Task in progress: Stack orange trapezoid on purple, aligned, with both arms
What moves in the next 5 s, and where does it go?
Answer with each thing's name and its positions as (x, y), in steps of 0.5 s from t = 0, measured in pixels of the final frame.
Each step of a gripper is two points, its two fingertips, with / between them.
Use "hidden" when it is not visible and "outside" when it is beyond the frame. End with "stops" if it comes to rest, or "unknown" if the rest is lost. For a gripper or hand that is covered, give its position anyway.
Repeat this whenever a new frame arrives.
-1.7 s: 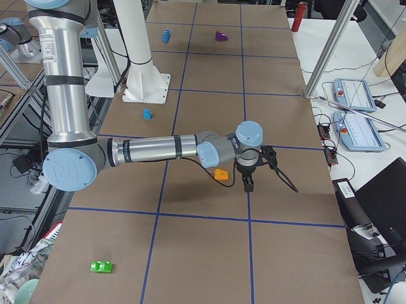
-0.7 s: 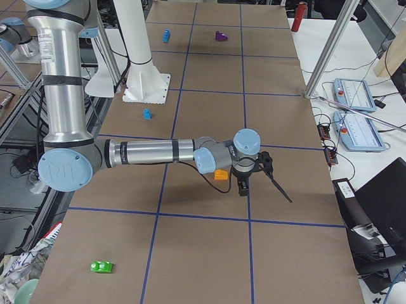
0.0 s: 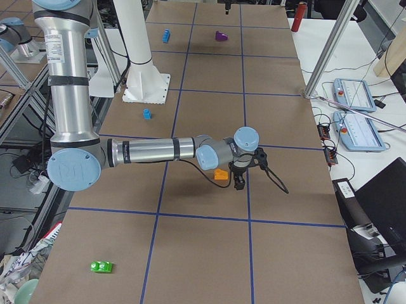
purple trapezoid block: (221, 37) (221, 37) (221, 37) (221, 38) (225, 40) (227, 49) (226, 66) (225, 79) (223, 82) (220, 85) (218, 88)
robot's left gripper: (226, 12)/(224, 17) (223, 30)/(222, 35) (220, 39)/(220, 45) (220, 42)/(220, 45) (222, 43)/(222, 45) (229, 54)/(229, 57) (224, 73)/(224, 76) (225, 84)/(225, 87) (222, 87)/(221, 90) (219, 89)/(219, 93) (218, 91)/(218, 94)

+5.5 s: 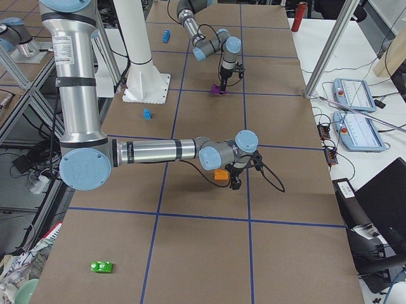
orange trapezoid block: (221, 175) (221, 175) (221, 175) (221, 175) (222, 172) (226, 161) (229, 141) (229, 104) (224, 94) (218, 84) (217, 84)
robot's left gripper: (220, 89)/(219, 96) (226, 82)/(226, 90) (228, 80)/(228, 88) (228, 80)/(228, 88) (228, 80)/(228, 88) (228, 80)/(228, 88) (233, 71)/(232, 78) (231, 56)/(229, 63) (230, 52)/(228, 59) stops
robot's right gripper: (227, 169)/(232, 187) (229, 168)/(233, 185) (230, 162)/(231, 178) (225, 163)/(226, 178) (221, 168)/(222, 181) (218, 171)/(218, 176) (232, 137)/(232, 142) (226, 98)/(226, 103) (218, 82)/(218, 87) (216, 81)/(216, 85) (215, 83)/(215, 86)

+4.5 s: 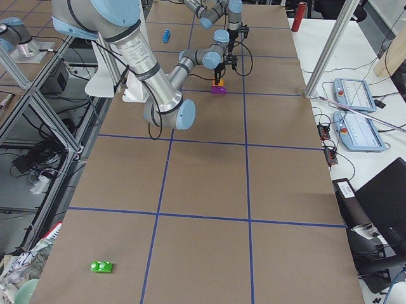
robot's left gripper: (230, 51)/(228, 58) (230, 51)/(228, 58) (230, 51)/(228, 58) (230, 51)/(228, 58) (230, 51)/(228, 58) (230, 51)/(228, 58) (231, 46)/(229, 53) (234, 27)/(230, 33) (234, 6)/(230, 11) outside/(227, 3) outside
robot's right gripper: (216, 81)/(216, 85) (215, 83)/(215, 86) (214, 84)/(214, 87) (213, 84)/(213, 88) (213, 85)/(213, 88) (213, 83)/(213, 89) (222, 75)/(222, 86) (231, 101)/(231, 114) (232, 143)/(232, 159) (219, 179)/(220, 198) (220, 184)/(220, 204)

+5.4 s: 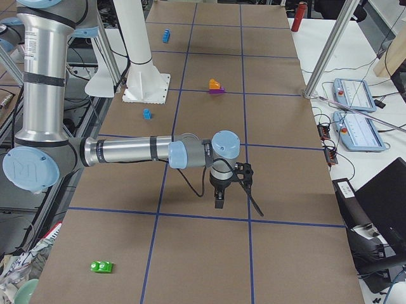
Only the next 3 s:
robot's left gripper: outside/(226, 0) outside/(227, 3) outside/(226, 5) (225, 3)/(224, 9) (225, 5)/(224, 10) (227, 3)/(225, 8) (227, 2)/(226, 7)

